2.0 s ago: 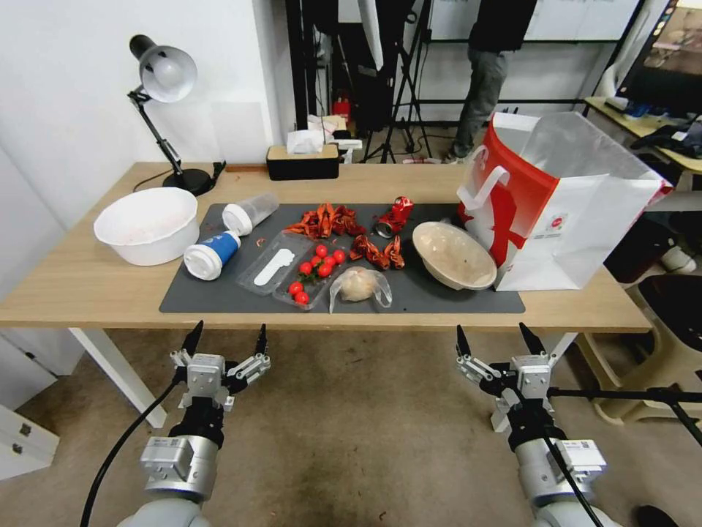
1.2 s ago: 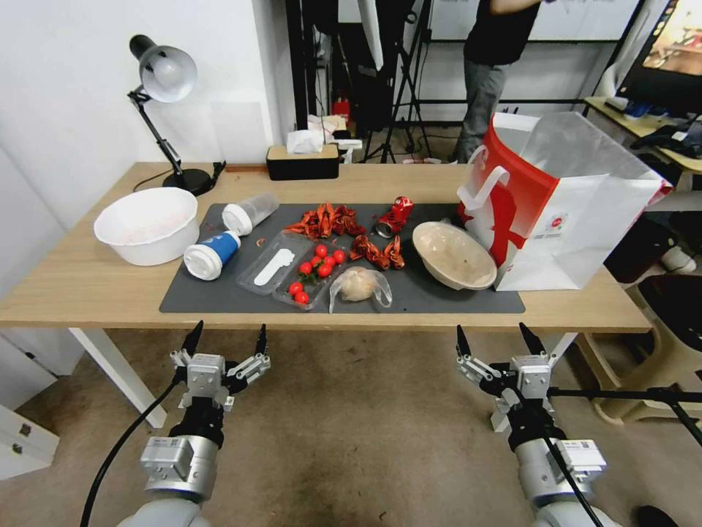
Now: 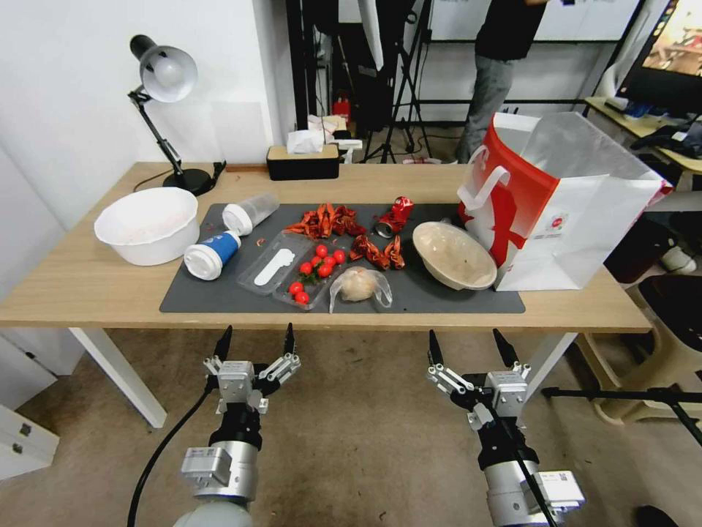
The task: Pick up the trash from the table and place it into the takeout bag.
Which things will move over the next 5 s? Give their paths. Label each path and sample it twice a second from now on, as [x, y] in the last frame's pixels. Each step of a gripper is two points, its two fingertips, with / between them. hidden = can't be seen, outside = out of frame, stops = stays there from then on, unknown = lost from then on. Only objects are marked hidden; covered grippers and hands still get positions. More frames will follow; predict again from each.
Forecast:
beige paper bowl: [454, 256] [454, 256] [454, 256] [454, 256] [454, 256] [454, 255] [445, 251] [490, 209] [549, 157] [608, 105] [577, 167]
robot's left gripper: [234, 325]/[291, 322] [232, 326]/[289, 323] [230, 334]/[287, 331] [235, 327]/[290, 326] [232, 331]/[286, 329] [226, 333]/[281, 329] [227, 333]/[282, 329] [223, 332]/[278, 327] [216, 332]/[272, 326] stops
robot's right gripper: [493, 329]/[431, 330] [495, 329]/[434, 331] [487, 323]/[435, 317] [474, 318]/[454, 287] [473, 297]/[458, 263] [465, 288]/[457, 259] [461, 281]/[459, 272] [484, 241]/[483, 241] [597, 149]/[596, 149] [651, 127]/[649, 126] [650, 143]/[617, 132]

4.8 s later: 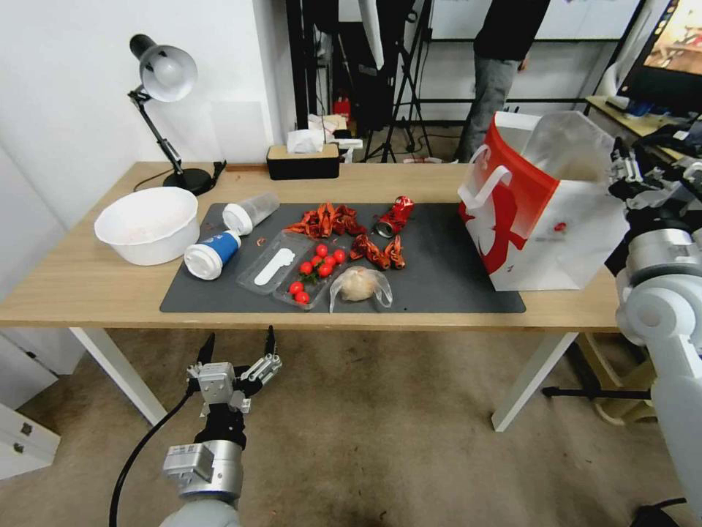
bun in clear plastic bag: [359, 285] [359, 285] [359, 285] [359, 285] [359, 285] [359, 285] [359, 285] [359, 285] [359, 285] [363, 284] [379, 259]
robot's right gripper: [646, 143]/[627, 136] [650, 134]/[603, 116] [558, 209]/[506, 209] [517, 299]/[466, 307] [501, 327]/[452, 336] [452, 300]/[407, 315] [389, 262]/[349, 280] [381, 264]/[343, 281] [378, 269]/[343, 287] [368, 276]/[352, 284] [377, 262]/[374, 263]

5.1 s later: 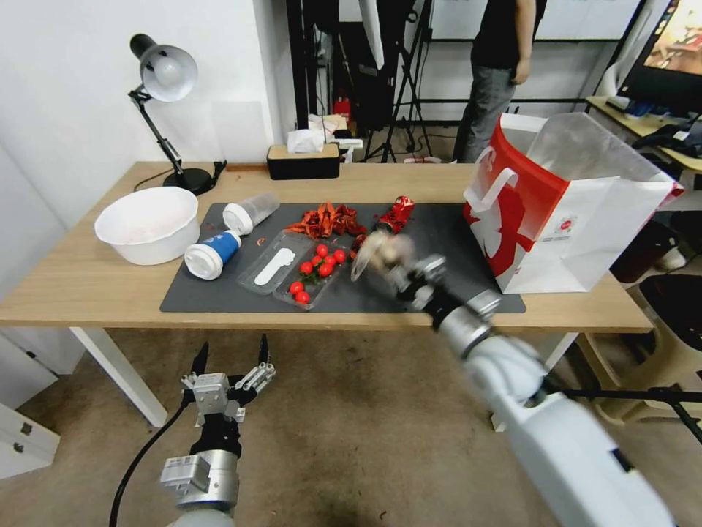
bun in clear plastic bag: [383, 253] [502, 148] [609, 124] [603, 142] hidden hidden hidden hidden hidden hidden hidden
robot's right gripper: [389, 242]/[386, 243] [525, 131]/[522, 132] [615, 127]/[609, 126] [629, 145]/[588, 139] [633, 148]/[571, 139] [598, 148]/[536, 145] [551, 238]/[494, 239] [526, 283]/[471, 288] [522, 320]/[471, 320] [482, 296]/[436, 291] [450, 242]/[406, 236]

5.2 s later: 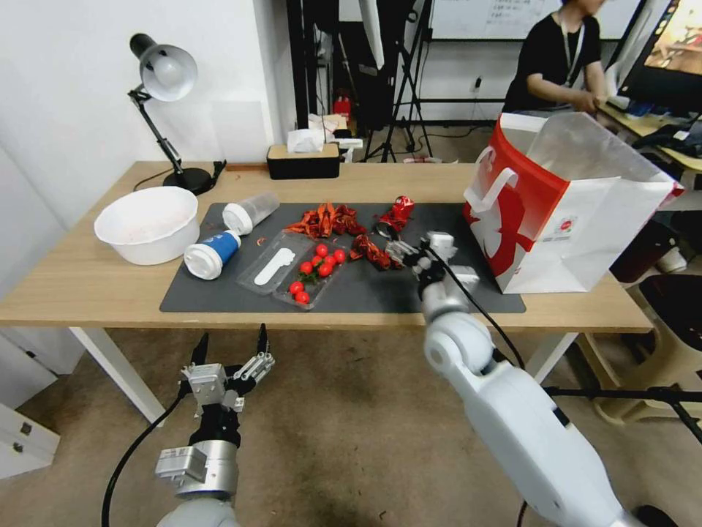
crushed red can: [394, 217] [394, 217] [395, 217] [396, 217] [402, 214] [404, 180] [469, 112] [563, 99] hidden hidden hidden
robot's right gripper: [436, 229]/[393, 224] [425, 219]/[382, 214] [417, 222]/[378, 216] [410, 225]/[379, 220] [411, 227]/[392, 224] [414, 193]/[392, 195] [465, 127]/[437, 130] [588, 124]/[553, 122] [598, 137]/[547, 132] [605, 139]/[538, 134] [553, 159]/[493, 158]

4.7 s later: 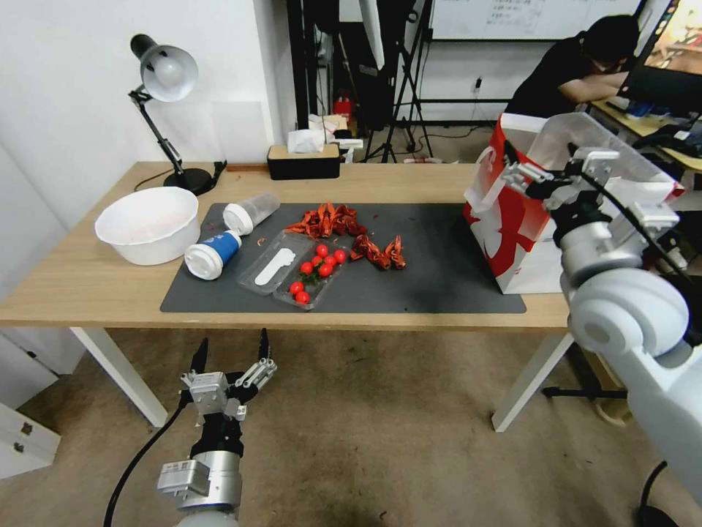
blue paper cup with white lid: [212, 255] [212, 255] [212, 255] [212, 255] [212, 255] [212, 255] [212, 255] [212, 254] [214, 254] [218, 242] [239, 212]
robot's left gripper: [209, 338]/[264, 329] [211, 340]/[266, 330] [211, 336]/[265, 327] [211, 329]/[266, 320] [206, 296]/[258, 289] [189, 249]/[238, 250] [190, 242]/[233, 249] [184, 246]/[225, 253] [191, 256]/[231, 262] [199, 258]/[227, 261] [224, 209]/[252, 218]
robot's right gripper: [591, 139]/[525, 135] [541, 212]/[484, 211] [545, 296]/[491, 294] [520, 347]/[470, 343] [513, 353]/[464, 349] [502, 352]/[454, 350] stops

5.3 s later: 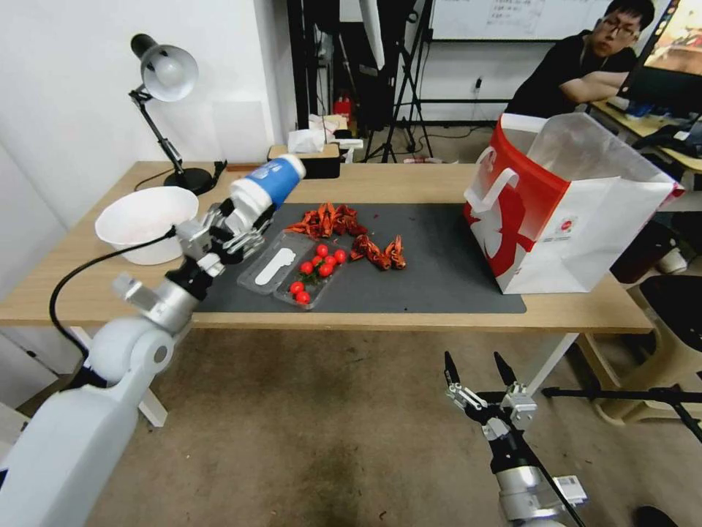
blue paper cup with white lid: [267, 187] [369, 148] [459, 142] [543, 128] [567, 117] hidden hidden hidden hidden hidden hidden
robot's left gripper: [247, 192]/[275, 205] [353, 151]/[379, 171] [444, 139]/[470, 161] [504, 128]/[531, 155] [544, 104]/[567, 139] [540, 99]/[573, 147] [468, 95]/[512, 129] [350, 132]/[398, 144] [292, 176]/[337, 180] [237, 212]/[285, 214] [207, 258]/[258, 256]
robot's right gripper: [497, 352]/[449, 352] [493, 353]/[446, 354] [488, 358]/[441, 359] [485, 359]/[437, 362] [488, 359]/[440, 361] [492, 361]/[443, 362] [489, 361]/[441, 363] [489, 361]/[442, 363] [487, 363]/[440, 364] [484, 365]/[437, 367] [482, 366]/[434, 368]

